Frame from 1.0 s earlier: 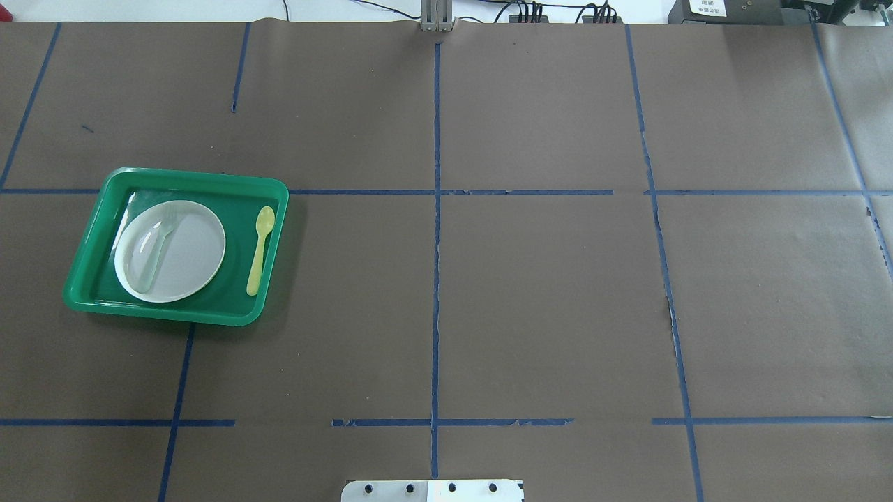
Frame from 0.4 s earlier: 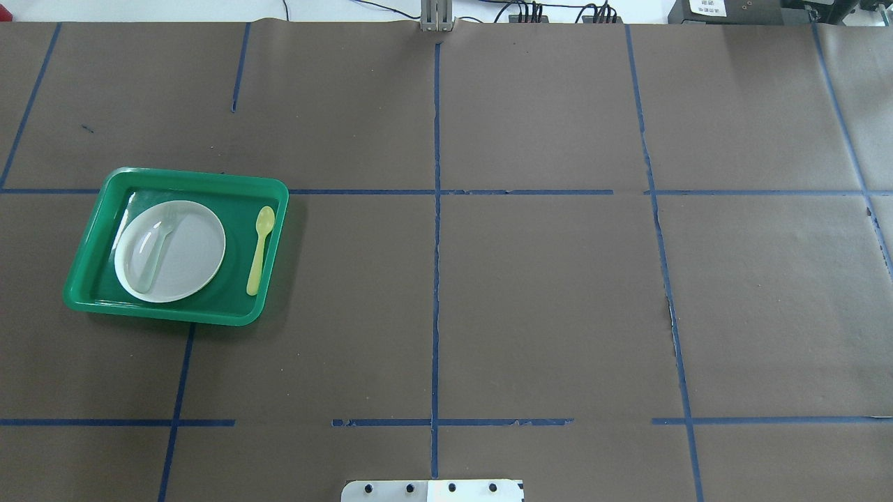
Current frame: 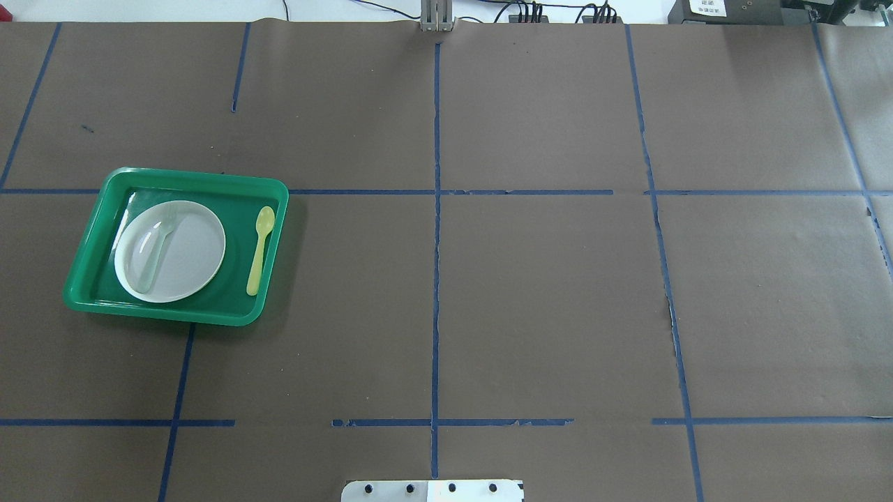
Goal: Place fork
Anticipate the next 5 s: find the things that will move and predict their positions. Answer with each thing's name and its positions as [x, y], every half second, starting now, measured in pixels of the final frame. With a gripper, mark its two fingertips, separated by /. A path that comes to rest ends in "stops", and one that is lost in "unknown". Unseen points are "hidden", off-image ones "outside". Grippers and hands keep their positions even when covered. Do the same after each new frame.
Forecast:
pale green plastic fork: [158, 247] [158, 247] [158, 247] [158, 247] [158, 247] [158, 247] [158, 247] [158, 248] [160, 253] [140, 243] [116, 229]
robot's left gripper: outside outside/[18, 191] [72, 211]/[125, 219] [119, 230]/[169, 238] [134, 244]/[171, 250] [136, 250]/[171, 256] [137, 254]/[171, 259] [139, 257]/[168, 261] [155, 266]/[165, 267] [149, 252]/[159, 253] [104, 215]/[115, 215]

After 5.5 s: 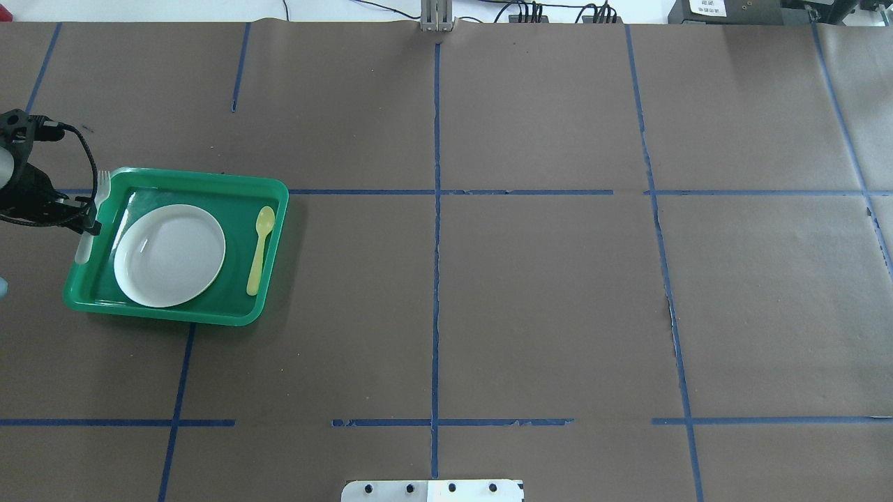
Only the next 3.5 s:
pale green plastic fork: [93, 216] [99, 223] [105, 230] [114, 234] stops
robot's left gripper: [88, 230]/[98, 231] [89, 234]/[99, 235] [99, 243]/[110, 244] [81, 242]/[120, 243] outside/[52, 214] outside outside outside

